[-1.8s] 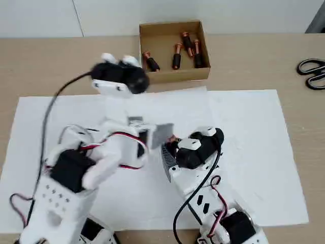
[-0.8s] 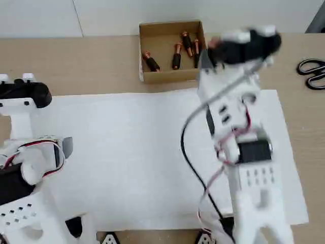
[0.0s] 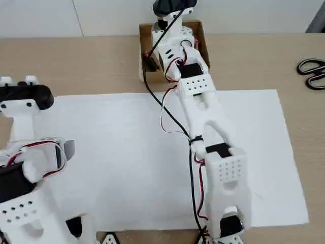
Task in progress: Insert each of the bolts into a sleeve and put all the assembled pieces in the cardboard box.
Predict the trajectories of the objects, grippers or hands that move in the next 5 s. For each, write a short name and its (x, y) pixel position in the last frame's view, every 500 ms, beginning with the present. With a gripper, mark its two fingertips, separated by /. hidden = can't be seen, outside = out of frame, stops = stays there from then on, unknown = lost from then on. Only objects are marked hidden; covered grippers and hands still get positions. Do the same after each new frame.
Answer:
copper bolt with black sleeve: (164, 27) (165, 35) (166, 43) (163, 48) (160, 52) stops
left gripper: (39, 142)/(74, 140) (40, 143)/(75, 142) (41, 143)/(76, 143) (38, 141)/(73, 139) (31, 140)/(68, 136) (14, 150)/(56, 140) (20, 176)/(64, 164) (24, 163)/(66, 153) (28, 150)/(68, 142) (39, 142)/(77, 136) (60, 141)/(95, 139)
right gripper: (155, 23)/(168, 21) (158, 32)/(170, 29) (160, 37)/(174, 34) (162, 22)/(177, 19) (166, 7)/(182, 5) (180, 2)/(198, 2) (195, 18)/(214, 15) (200, 51)/(218, 48) (204, 84)/(221, 81) (205, 109)/(221, 106) (200, 122)/(215, 119)

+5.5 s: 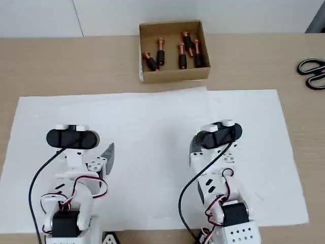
left gripper: (82, 139)/(114, 142) (85, 144)/(116, 148) (86, 146)/(116, 151) stops
right gripper: (195, 135)/(210, 132) (195, 135)/(210, 132) (194, 142)/(209, 138) (193, 147)/(209, 143) stops

